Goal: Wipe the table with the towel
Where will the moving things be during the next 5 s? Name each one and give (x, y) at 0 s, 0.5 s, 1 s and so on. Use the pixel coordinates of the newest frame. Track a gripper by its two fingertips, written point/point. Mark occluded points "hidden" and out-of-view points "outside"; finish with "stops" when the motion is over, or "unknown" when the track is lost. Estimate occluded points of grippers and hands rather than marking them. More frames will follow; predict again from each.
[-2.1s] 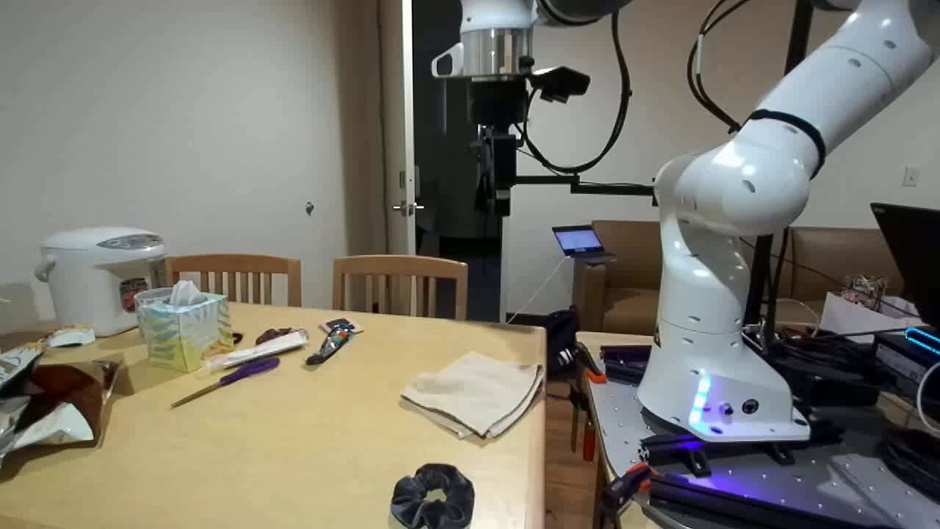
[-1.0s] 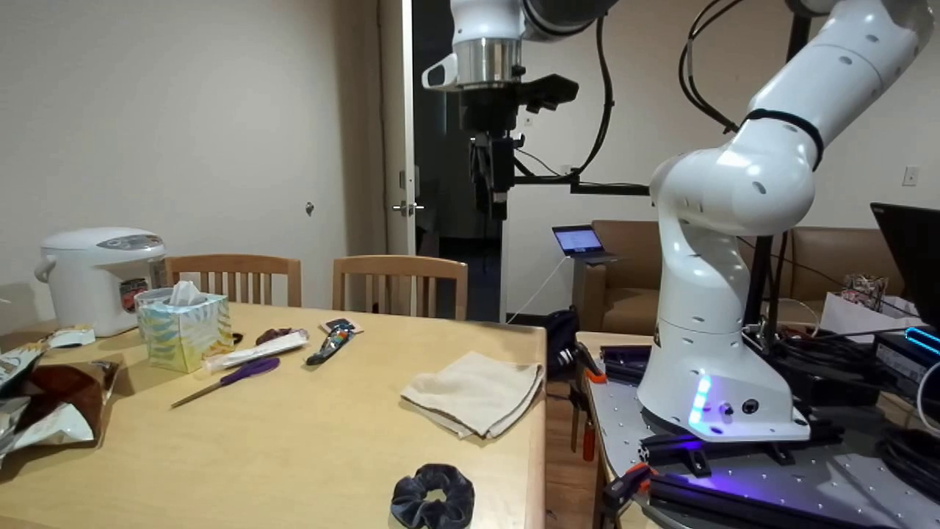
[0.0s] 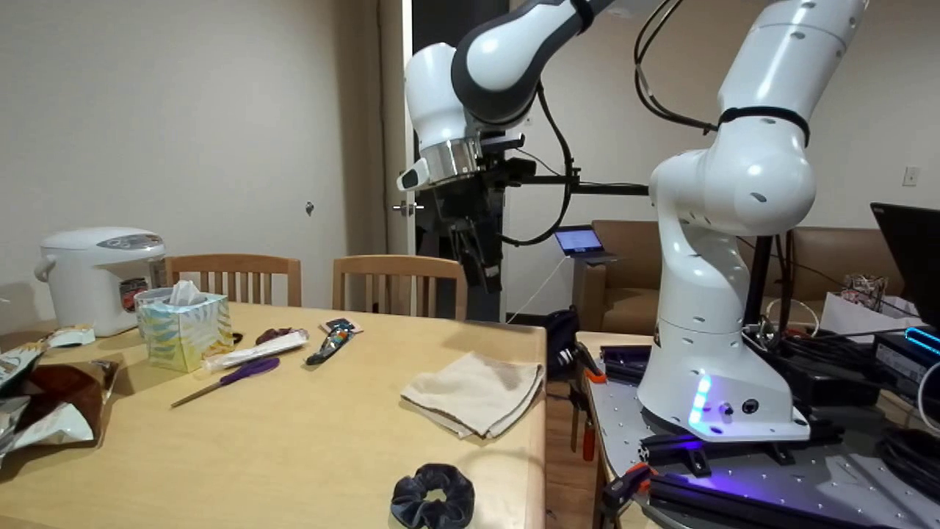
gripper: (476, 287)/(494, 293) (466, 313)/(479, 325) (457, 307)/(473, 325) (451, 313)/(467, 333) (453, 335)/(465, 351) (469, 353)/(482, 370) (467, 359)/(481, 378) (461, 357)/(478, 376) (455, 367)/(475, 386) (453, 385)/(464, 400) (453, 390)/(456, 395)

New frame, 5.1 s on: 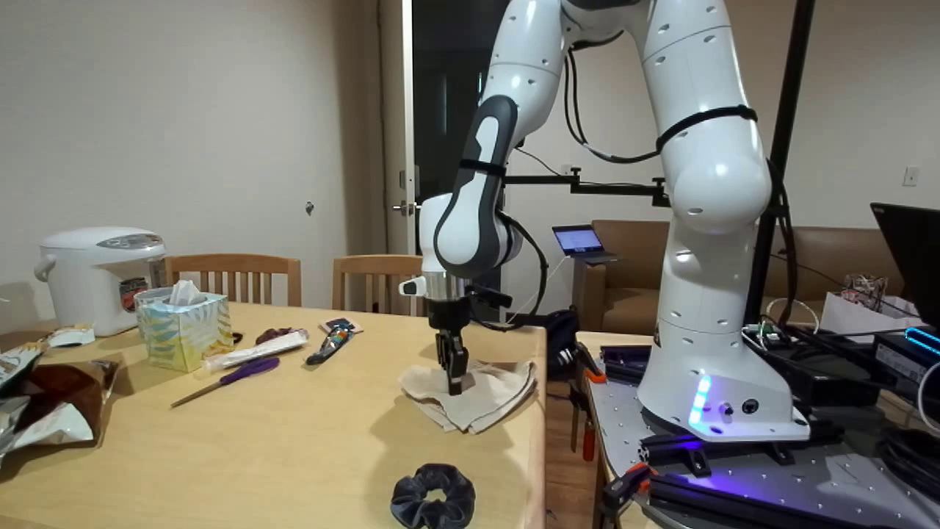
beige towel: (468, 394) (450, 389) (422, 376) (383, 366) (363, 334) (352, 305) (364, 299) (361, 301) (360, 302) (356, 305) (303, 343)
gripper: (452, 390)/(455, 395) (440, 380)/(442, 383) (409, 358)/(411, 361) (372, 346)/(374, 349) (338, 309)/(339, 311) (341, 288)/(343, 289) (353, 283)/(355, 284) (352, 285)/(355, 286) (353, 286)/(356, 286) (348, 288)/(351, 288) (291, 324)/(295, 325)

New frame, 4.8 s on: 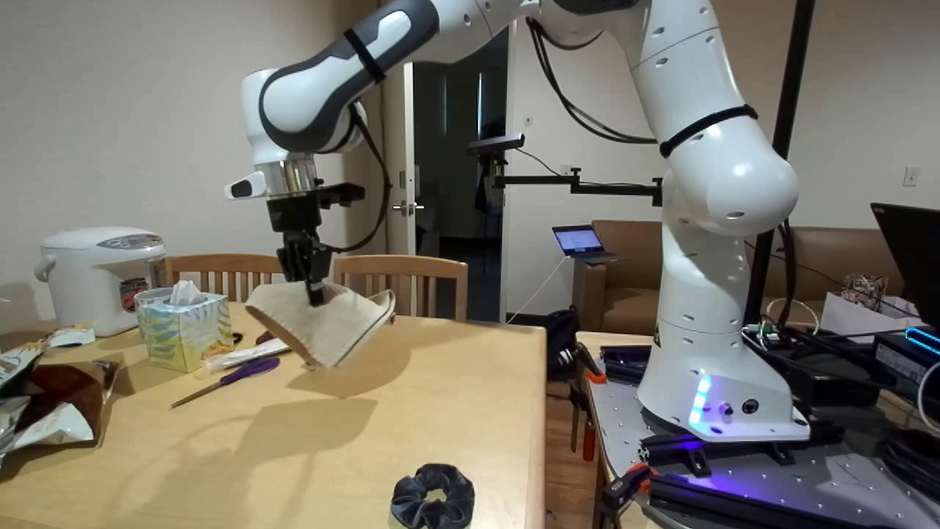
beige towel: (320, 322) (279, 373) (261, 384) (272, 406) (272, 422) (267, 429) (274, 420) (302, 395) (333, 368) (335, 368) (306, 392)
gripper: (312, 303)/(317, 304) (275, 351)/(279, 352) (255, 362)/(256, 363) (262, 389)/(261, 392) (259, 413)/(258, 418) (250, 432)/(249, 437) (255, 421)/(254, 426) (289, 396)/(288, 401) (329, 362)/(329, 367) (336, 358)/(336, 362) (302, 383)/(303, 387)

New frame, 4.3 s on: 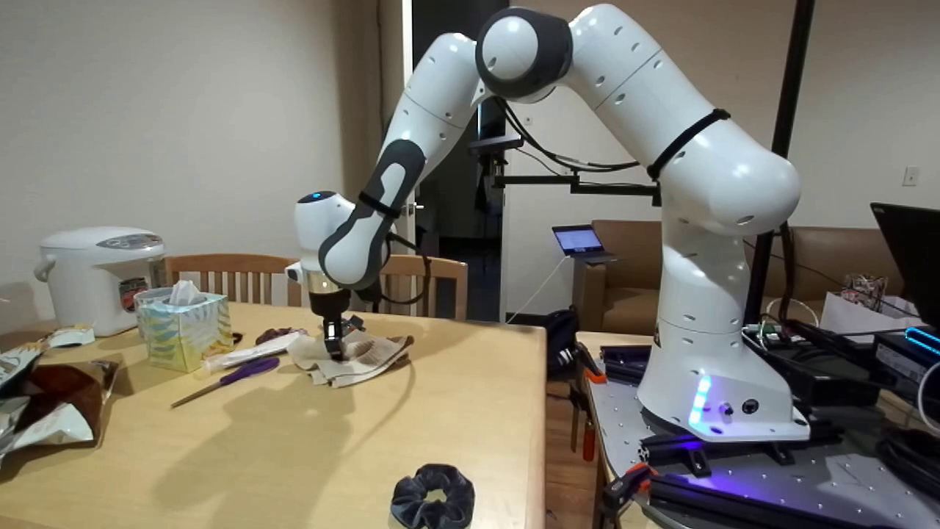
beige towel: (348, 357) (320, 381) (291, 405) (264, 428) (256, 433) (275, 423) (317, 402) (352, 385) (386, 369) (401, 364) (383, 386)
gripper: (338, 356)/(338, 360) (322, 367)/(322, 371) (281, 401)/(283, 405) (247, 429)/(248, 434) (241, 435)/(242, 440) (257, 426)/(257, 430) (305, 399)/(304, 403) (345, 380)/(344, 384) (382, 363)/(381, 366) (391, 361)/(390, 364) (368, 384)/(368, 387)

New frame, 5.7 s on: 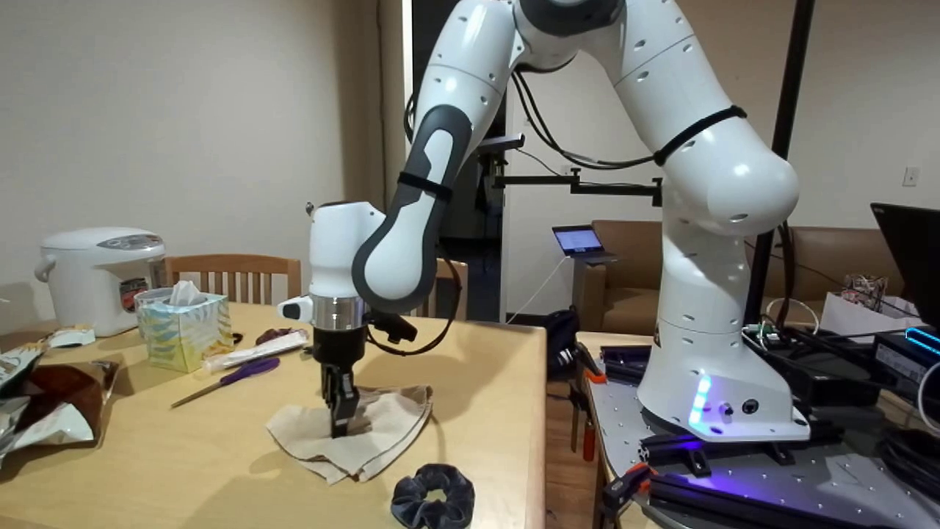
beige towel: (352, 431) (357, 432) (361, 433) (394, 413) (432, 390) (467, 369) (461, 374) (456, 379) stops
gripper: (337, 431)/(339, 436) (334, 436)/(335, 442) (342, 432)/(342, 437) (385, 404)/(385, 409) (430, 377)/(429, 381) (453, 365)/(452, 368) (453, 367)/(452, 369) (442, 372)/(441, 375) (435, 375)/(435, 385) (426, 359)/(427, 373) (404, 341)/(409, 356)

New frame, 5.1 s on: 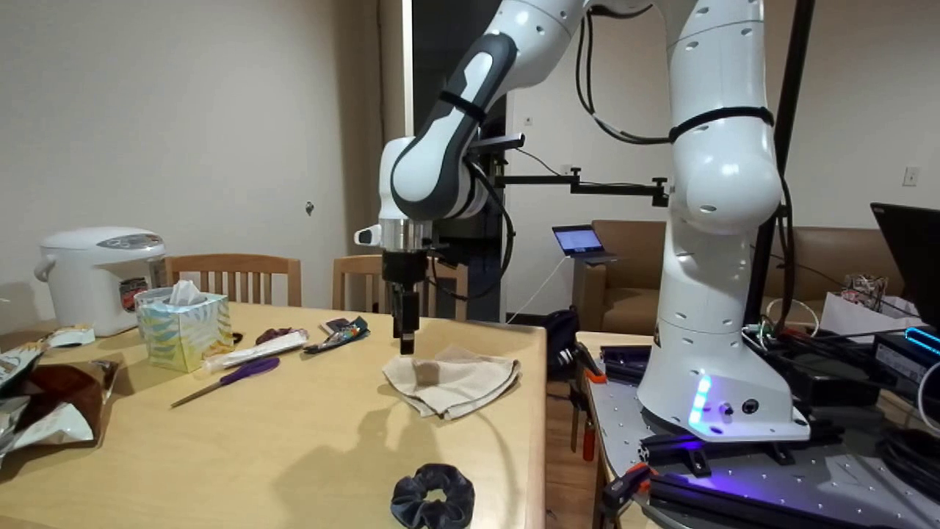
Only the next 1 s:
gripper: (400, 339)/(407, 354) (372, 311)/(389, 329) (372, 304)/(374, 322)

